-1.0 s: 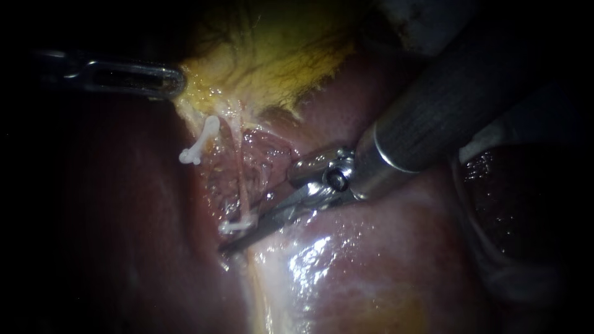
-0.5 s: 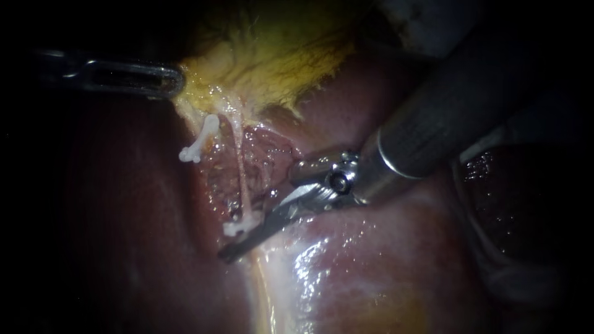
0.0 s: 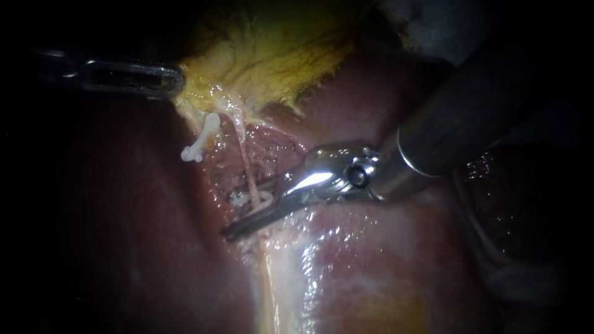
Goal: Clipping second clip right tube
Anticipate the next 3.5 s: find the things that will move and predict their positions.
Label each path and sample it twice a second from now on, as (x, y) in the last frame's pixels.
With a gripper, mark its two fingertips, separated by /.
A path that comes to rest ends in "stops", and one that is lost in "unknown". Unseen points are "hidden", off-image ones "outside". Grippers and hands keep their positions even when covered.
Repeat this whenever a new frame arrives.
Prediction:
white surgical clip: (249, 208) (248, 209) (239, 214) (246, 212) (250, 213) (245, 217) (237, 221) (233, 224)
right gripper: (224, 235)/(228, 199) (230, 236)/(217, 205) (219, 240)/(206, 211) (225, 238)/(216, 207) (230, 241)/(221, 210) (222, 242)/(214, 217) (211, 241)/(206, 223) (204, 240)/(201, 227)

